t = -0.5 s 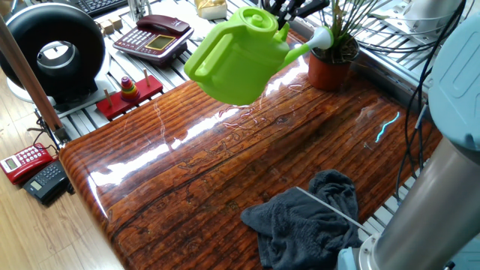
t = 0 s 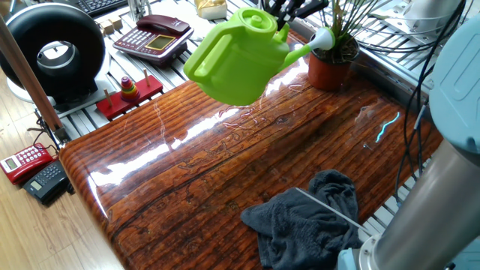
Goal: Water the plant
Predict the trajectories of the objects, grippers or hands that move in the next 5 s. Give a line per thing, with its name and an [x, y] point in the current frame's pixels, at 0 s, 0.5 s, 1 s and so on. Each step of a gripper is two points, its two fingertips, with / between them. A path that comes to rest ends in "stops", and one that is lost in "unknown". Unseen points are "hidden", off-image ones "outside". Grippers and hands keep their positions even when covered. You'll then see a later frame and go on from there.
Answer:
green watering can: [246, 58] [243, 58] [240, 58] [237, 58] [234, 59] [235, 62] [237, 64] [232, 67] [229, 69] [229, 72] [230, 74]
gripper: [266, 24]/[266, 23] [264, 24]/[264, 24] [260, 25]/[259, 24] [255, 25]/[254, 25] [248, 26]/[248, 26] [250, 31]/[250, 31] [252, 34]/[252, 34] [245, 37]/[244, 37] [239, 41]/[239, 40] [238, 44]/[237, 43] [236, 46]/[236, 46]

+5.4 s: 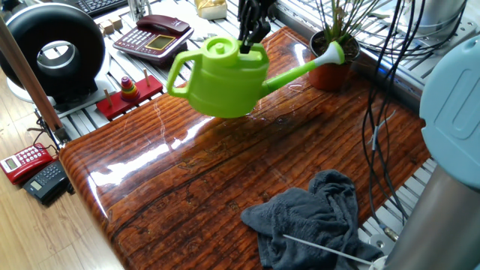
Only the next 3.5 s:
green watering can: [235, 76] [238, 79] [240, 82] [244, 87] [248, 91] [249, 96] [252, 99] [252, 100]
gripper: [239, 49]/[239, 49] [248, 51]/[248, 51] [246, 54]/[246, 54] [244, 60]/[244, 60] [247, 65]/[246, 65] [248, 70]/[248, 70] [248, 80]/[247, 71] [245, 82]/[243, 70]

